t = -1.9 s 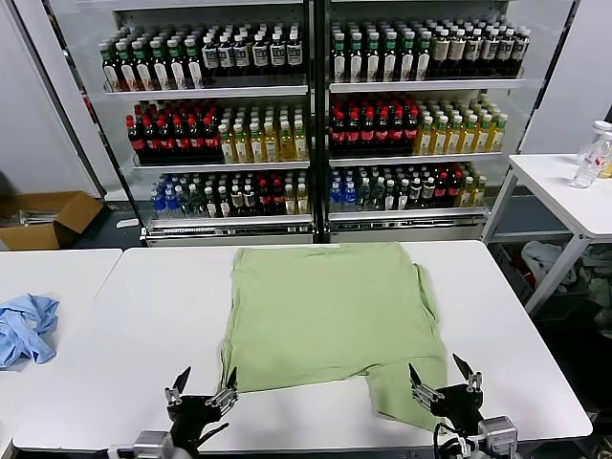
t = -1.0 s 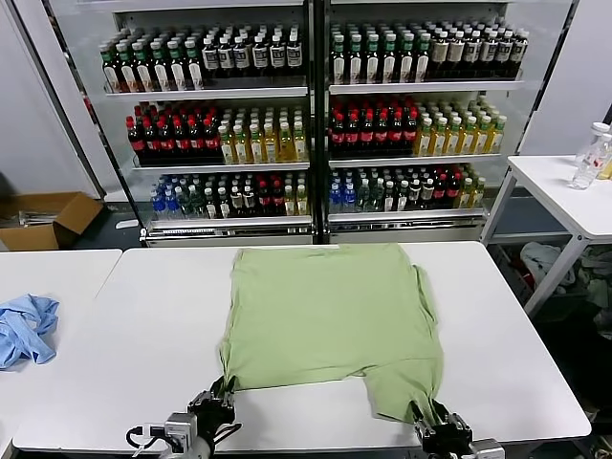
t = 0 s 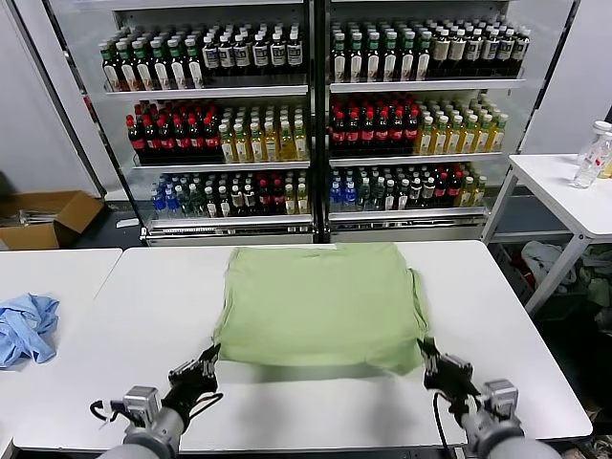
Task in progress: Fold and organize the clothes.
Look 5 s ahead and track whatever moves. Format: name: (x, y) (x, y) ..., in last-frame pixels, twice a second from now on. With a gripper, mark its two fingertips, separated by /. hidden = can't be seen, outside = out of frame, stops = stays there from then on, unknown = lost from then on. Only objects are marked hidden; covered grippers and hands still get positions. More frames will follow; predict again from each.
light green shirt: (323, 308) (321, 295) (321, 293) (323, 293) (325, 294) (326, 305) (322, 333) (320, 344) stops
robot's left gripper: (215, 349)/(217, 349) (223, 317)/(225, 317) (221, 305)/(230, 305) (214, 322)/(239, 322) (228, 330)/(233, 330) (226, 345)/(228, 345) (206, 388)/(209, 389) (177, 352)/(203, 351) (195, 302)/(230, 301) (207, 289)/(236, 288) (225, 296)/(235, 296)
robot's right gripper: (421, 325)/(419, 325) (407, 285)/(404, 285) (414, 287)/(398, 293) (431, 315)/(408, 319) (425, 334)/(422, 334) (432, 356)/(430, 357) (446, 369)/(434, 372) (439, 298)/(408, 305) (412, 257)/(381, 261) (395, 261)/(366, 264) (378, 266)/(364, 268)

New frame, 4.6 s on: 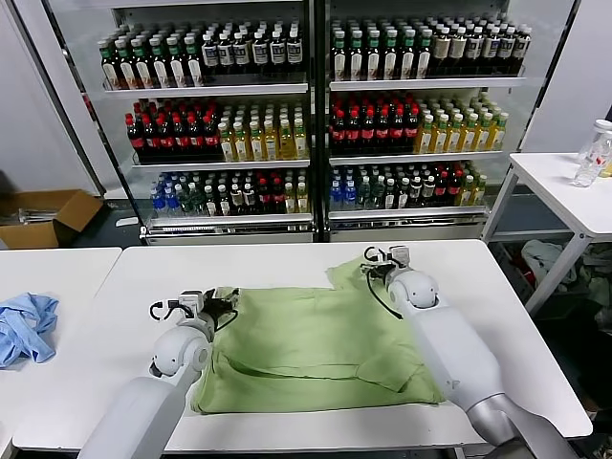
light green shirt: (320, 344) (320, 343) (320, 342) (322, 344) (324, 351) (325, 363) (325, 363) (315, 362) (272, 356) (228, 349) (239, 351)
robot's left gripper: (211, 290)/(237, 289) (226, 297)/(232, 297) (228, 290)/(229, 290) (225, 287)/(227, 287) (229, 313)/(231, 313) (229, 336)/(241, 338) (200, 353)/(233, 355) (215, 357)/(228, 357) (165, 340)/(167, 339) (143, 302)/(145, 301) (248, 306)/(250, 305)
robot's right gripper: (391, 262)/(364, 265) (377, 267)/(366, 268) (373, 254)/(371, 254) (395, 252)/(392, 252) (421, 291)/(419, 291) (436, 320)/(419, 322) (449, 329)/(411, 336) (455, 328)/(416, 335) (458, 321)/(419, 329) (456, 323)/(416, 331) (456, 325)/(416, 333)

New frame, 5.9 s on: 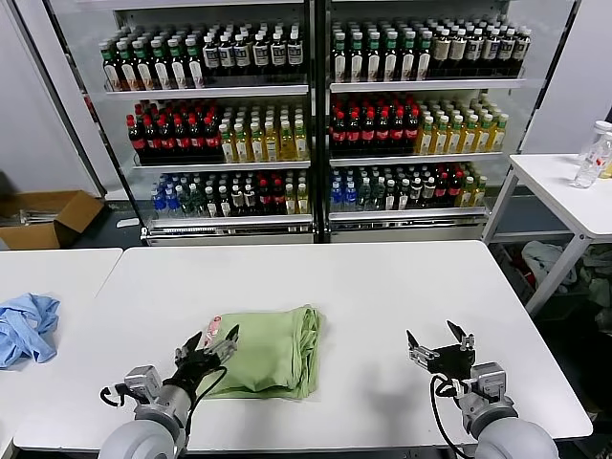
light green shirt: (259, 354) (259, 354) (261, 354) (219, 350) (142, 330) (205, 325) (252, 326) (265, 327) (279, 328) (302, 326) (327, 322)
robot's left gripper: (210, 329)/(243, 323) (192, 349)/(224, 345) (212, 347)/(222, 345) (202, 337)/(203, 336) (95, 295)/(96, 294) (203, 292)/(205, 291) (308, 287)/(311, 285) (290, 283)/(314, 279) (199, 310)/(236, 302) (178, 318)/(216, 308) (179, 322)/(218, 314)
robot's right gripper: (452, 325)/(413, 332) (456, 326)/(416, 333) (462, 326)/(421, 332) (471, 325)/(429, 330) (467, 321)/(425, 327) (465, 316)/(422, 323) (463, 310)/(421, 317) (428, 308)/(391, 314) (363, 311)/(335, 316) (353, 312)/(344, 314) (391, 286)/(384, 288)

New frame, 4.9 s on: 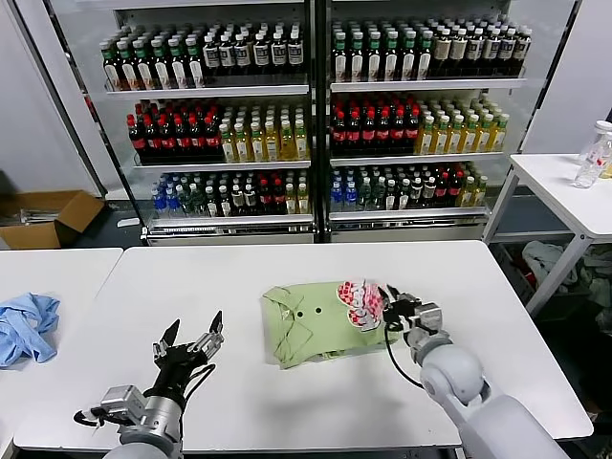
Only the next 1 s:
robot's left gripper: (179, 321)/(217, 313) (174, 326)/(215, 318) (168, 328)/(211, 321)
robot's right gripper: (384, 293)/(381, 293) (427, 278)/(400, 284) (459, 287)/(413, 295)

